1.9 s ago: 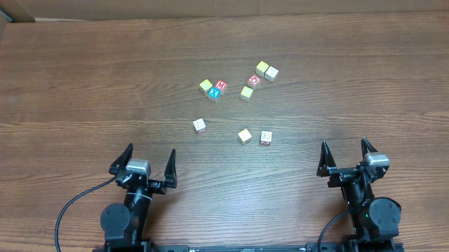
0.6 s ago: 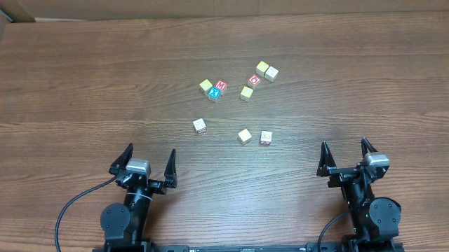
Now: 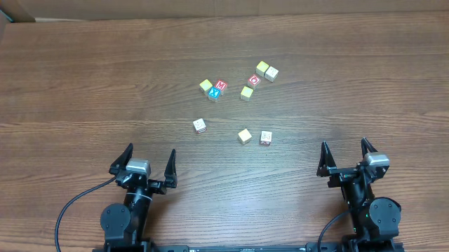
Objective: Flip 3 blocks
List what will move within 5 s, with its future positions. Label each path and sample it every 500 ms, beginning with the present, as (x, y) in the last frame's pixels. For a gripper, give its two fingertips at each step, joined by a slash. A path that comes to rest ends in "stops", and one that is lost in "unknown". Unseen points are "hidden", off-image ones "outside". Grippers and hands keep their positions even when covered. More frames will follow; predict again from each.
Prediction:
robot's left gripper: (134, 145)/(171, 150) (134, 145)/(171, 150) (134, 145)/(171, 150) (134, 145)/(171, 150) (134, 145)/(171, 150) (134, 144)/(171, 150) (146, 146)/(181, 155) (146, 130)/(179, 134) (149, 125)/(180, 118) (151, 126)/(181, 117) (155, 126)/(180, 122)
robot's right gripper: (324, 143)/(361, 140) (324, 143)/(361, 140) (324, 143)/(361, 140) (324, 143)/(361, 140) (324, 143)/(361, 140) (324, 142)/(362, 139) (318, 145)/(350, 141) (307, 136)/(335, 132) (278, 133)/(308, 140) (261, 141)/(290, 143) (264, 140)/(292, 143)

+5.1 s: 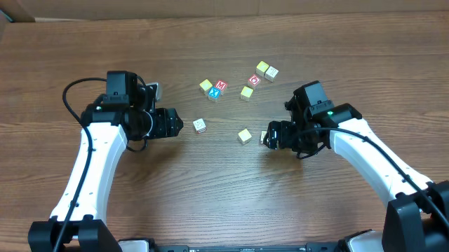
white block with red side: (266, 138) hidden hidden hidden hidden hidden hidden hidden hidden hidden (260, 188)
robot's right gripper: (265, 142)/(292, 145) (255, 139)/(279, 142) (259, 139)/(274, 144) (262, 139)/(272, 142) (263, 142)/(272, 143) (274, 154)/(283, 155) (262, 177)/(271, 177) (256, 189)/(265, 190) (253, 191)/(264, 193) (252, 192)/(268, 194) (245, 172)/(271, 175)

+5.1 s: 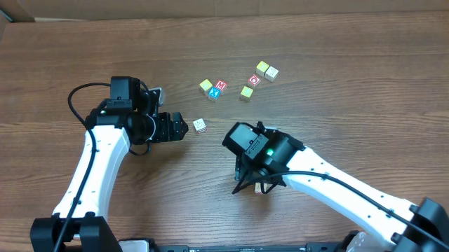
robot's left gripper: (159, 132)/(186, 128) (208, 131)/(236, 137) (238, 133)/(260, 151) (238, 130)/(252, 142) (238, 134)/(249, 144) (235, 130)/(248, 140) (242, 129)/(245, 132) (237, 134)/(240, 136) (224, 133)/(227, 134) (235, 168)/(238, 169) (238, 178)/(241, 179)
robot's right gripper: (244, 169)/(271, 172) (254, 154)/(288, 153) (279, 182)/(313, 177) (277, 187)/(309, 182) (276, 189)/(307, 184) (275, 188)/(306, 183) (267, 186)/(298, 181) (269, 187)/(300, 182) (287, 182)/(320, 183) (307, 189)/(340, 191) (308, 190)/(340, 191)

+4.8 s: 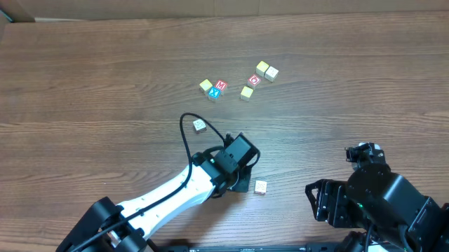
robot's left gripper: (237, 177)/(240, 177) (242, 176)/(245, 177) (246, 183)/(249, 183) (246, 183)/(249, 183) (244, 182)/(251, 184) (244, 181)/(254, 183) (242, 176)/(251, 176) (204, 129)/(225, 125) (193, 139)/(209, 130) (201, 130)/(207, 127) (199, 136)/(203, 134)
robot's right gripper: (307, 189)/(340, 191) (307, 191)/(339, 193) (305, 194)/(337, 195) (304, 195)/(336, 196) (304, 195)/(336, 196) (304, 196)/(336, 197) (304, 195)/(335, 196) (302, 196)/(335, 195) (299, 200)/(333, 197) stops

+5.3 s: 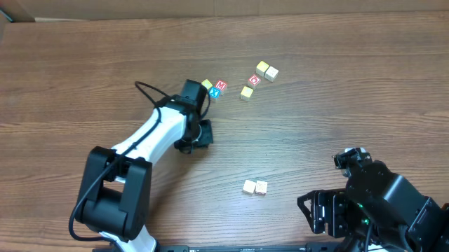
robot's left gripper: (200, 144)/(204, 144) (225, 168)/(229, 168) (230, 179)/(234, 180) (227, 190)/(232, 191) (216, 164)/(232, 165) (211, 101)/(234, 101) (202, 97)/(224, 100) (209, 92)/(227, 95) (215, 99)/(227, 101) (215, 85)/(227, 87) (214, 90)/(225, 92)
robot's right gripper: (299, 202)/(333, 197) (301, 204)/(335, 199) (301, 204)/(335, 200) (300, 204)/(334, 200) (295, 196)/(331, 194) (292, 195)/(328, 193) (292, 196)/(328, 194) stops

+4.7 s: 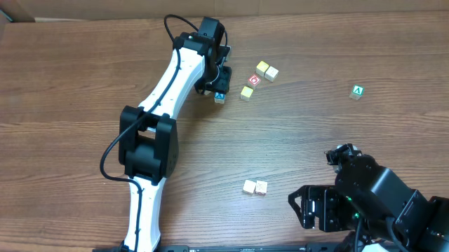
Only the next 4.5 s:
robot's left gripper: (214, 87)/(227, 89) (213, 96)/(224, 98) (216, 100)/(225, 102) (215, 102)/(226, 103) (219, 99)/(222, 100) (214, 103)/(217, 103) (233, 107)/(236, 108) (208, 118)/(211, 119) (215, 174)/(218, 174) (223, 186)/(226, 187)

